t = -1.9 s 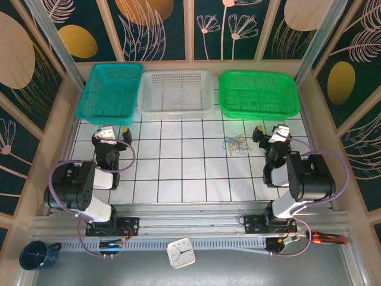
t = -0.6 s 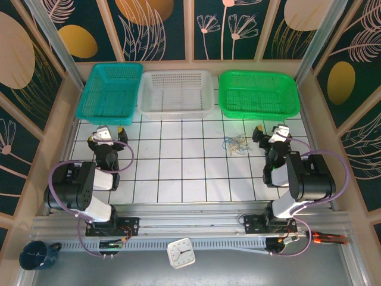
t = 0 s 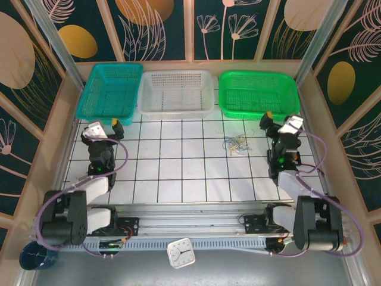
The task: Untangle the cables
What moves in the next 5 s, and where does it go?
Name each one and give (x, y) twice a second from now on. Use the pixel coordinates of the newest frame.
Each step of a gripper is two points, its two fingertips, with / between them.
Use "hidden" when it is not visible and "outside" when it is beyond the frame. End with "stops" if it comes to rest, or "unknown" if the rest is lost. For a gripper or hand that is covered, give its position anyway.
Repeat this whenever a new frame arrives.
bundle of thin blue, white and black cables: (237, 145) (237, 145) (237, 145) (237, 145) (233, 143) (219, 135) (208, 140) (197, 146) (191, 149) stops
thin yellow cable: (238, 146) (238, 146) (238, 146) (238, 146) (235, 144) (223, 137) (212, 143) (202, 148) (195, 151) (194, 151) (195, 147)
thin yellow cable: (237, 148) (237, 148) (237, 148) (237, 148) (234, 146) (223, 139) (212, 145) (202, 150) (195, 153) stops
robot's left gripper: (91, 127)/(112, 120) (103, 116)/(122, 108) (142, 127)/(160, 123) (154, 124)/(172, 122) (155, 124)/(173, 122) (156, 129)/(173, 128) (161, 133)/(178, 135) (163, 139)/(180, 143) (167, 143)/(184, 149) (170, 145)/(188, 153) (176, 141)/(194, 150)
robot's right gripper: (270, 113)/(291, 121) (261, 111)/(274, 120) (235, 129)/(245, 136) (233, 134)/(241, 139) (234, 133)/(234, 134) (221, 127)/(221, 127) (213, 134)/(213, 134) (203, 139)/(203, 139) (193, 143)/(194, 143) (191, 144)/(192, 144) (189, 146)/(189, 146)

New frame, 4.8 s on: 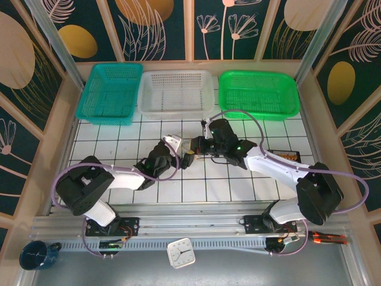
bundle of thin blue, white and black cables: (189, 148) (188, 149) (186, 151) (185, 153) (183, 155) stops
thin yellow cable: (193, 151) (197, 142) (200, 134) (203, 126) (240, 102) (251, 105) (247, 95) (244, 97) (241, 98) (238, 100) (238, 100)
robot's left gripper: (174, 143)/(192, 152) (179, 141)/(194, 148) (179, 145)/(190, 151) (177, 147)/(189, 153) (177, 134)/(194, 142) (175, 131)/(193, 136) (174, 132)/(193, 137) (172, 131)/(191, 135) (167, 133)/(186, 134) (154, 127)/(173, 124) (151, 124)/(170, 121)
robot's right gripper: (190, 145)/(190, 145) (187, 146)/(187, 146) (185, 131)/(185, 131) (210, 105)/(210, 106) (246, 95)/(246, 95) (258, 93)/(259, 93) (254, 77)/(258, 81) (245, 83)/(251, 89) (208, 113)/(218, 115) (185, 145)/(195, 141) (177, 145)/(187, 139)

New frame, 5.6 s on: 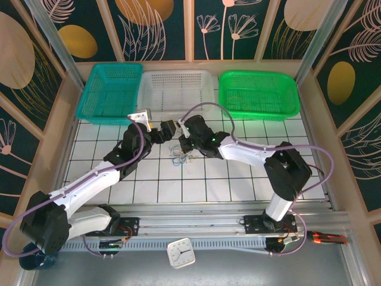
bundle of thin blue, white and black cables: (181, 155) (189, 151) (195, 149) (197, 148) (199, 148) (199, 148) (198, 150) (198, 150) (200, 152) stops
thin yellow cable: (186, 157) (196, 150) (202, 148) (202, 148) (203, 147) (201, 143) (198, 135) (220, 113) (235, 109) (250, 98) (253, 98)
robot's left gripper: (152, 124)/(171, 121) (158, 131)/(176, 131) (176, 142)/(193, 148) (182, 145)/(198, 153) (191, 140)/(206, 148) (193, 143)/(204, 150) (189, 150)/(201, 157) (189, 150)/(201, 157) (189, 136)/(204, 144) (185, 131)/(202, 137) (185, 131)/(201, 137)
robot's right gripper: (182, 139)/(182, 139) (200, 133)/(200, 133) (203, 132)/(203, 132) (201, 133)/(201, 133) (200, 133)/(200, 133) (200, 129)/(200, 129) (200, 114)/(200, 114) (230, 93)/(230, 93) (247, 95)/(247, 96) (266, 86)/(266, 86) (266, 70)/(272, 77)

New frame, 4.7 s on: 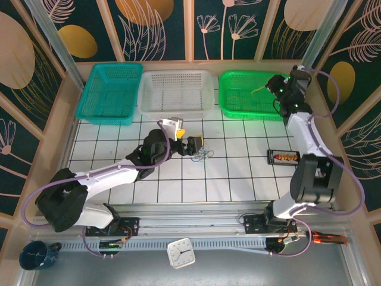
thin yellow cable: (256, 93) (250, 100) (243, 102) stops
robot's left gripper: (185, 131)/(201, 137) (184, 132)/(201, 137) (180, 132)/(198, 136) (176, 135)/(192, 135) (179, 144)/(189, 142) (182, 147)/(188, 146) (183, 148)/(188, 147) (187, 149)/(187, 149) (189, 142)/(189, 142) (191, 135)/(191, 135) (193, 133)/(193, 133)
robot's right gripper: (272, 79)/(273, 79) (261, 75)/(267, 82) (241, 94)/(248, 99) (210, 138)/(219, 140) (205, 150)/(215, 151) (200, 147)/(210, 149) (198, 146)/(207, 147) (197, 147)/(205, 148) (199, 151)/(205, 152) (203, 152)/(212, 153) (196, 152)/(207, 150)

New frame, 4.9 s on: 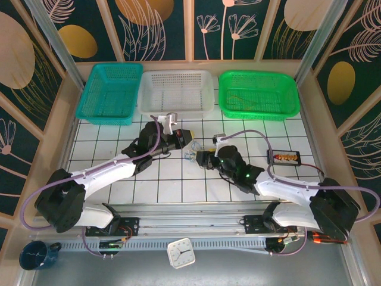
bundle of thin blue, white and black cables: (195, 154) (196, 150) (197, 146) (198, 137) (202, 147) (201, 160) stops
robot's left gripper: (193, 133)/(193, 133) (194, 133)/(194, 133) (197, 120)/(197, 120) (197, 88)/(197, 88) (195, 104)/(195, 104) (183, 141)/(183, 141) (170, 145)/(177, 143) (167, 141)/(180, 139) (175, 146)/(188, 143) stops
robot's right gripper: (198, 152)/(209, 151) (191, 143)/(199, 142) (194, 148)/(198, 148) (193, 159)/(201, 159) (196, 160)/(205, 160) (206, 157)/(215, 157) (215, 151)/(223, 152) (209, 153)/(217, 154) (205, 153)/(212, 154) (206, 150)/(212, 151) (212, 133)/(221, 133)

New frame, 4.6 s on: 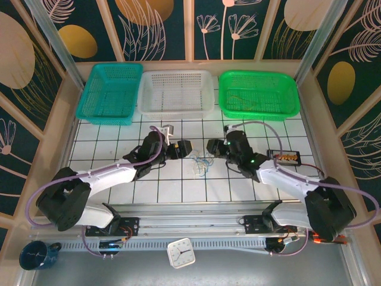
bundle of thin blue, white and black cables: (201, 163) (201, 163) (201, 163) (201, 163) (201, 163) (200, 164) (197, 160) (196, 156) (194, 154) (189, 150) (191, 148)
robot's left gripper: (178, 146)/(191, 144) (176, 144)/(190, 143) (176, 142)/(189, 141) (175, 142)/(189, 140) (175, 141)/(188, 140) (175, 141)/(188, 140) (174, 142)/(188, 140) (173, 147)/(186, 147) (180, 148)/(192, 150) (184, 151)/(192, 153) (182, 158)/(188, 160)
robot's right gripper: (209, 143)/(215, 145) (211, 137)/(220, 136) (201, 155)/(210, 151) (197, 150)/(206, 147) (193, 149)/(202, 145) (193, 147)/(194, 147) (194, 140)/(194, 140) (198, 140)/(198, 140) (194, 141)/(195, 141) (190, 137)/(190, 137) (193, 122)/(193, 122)

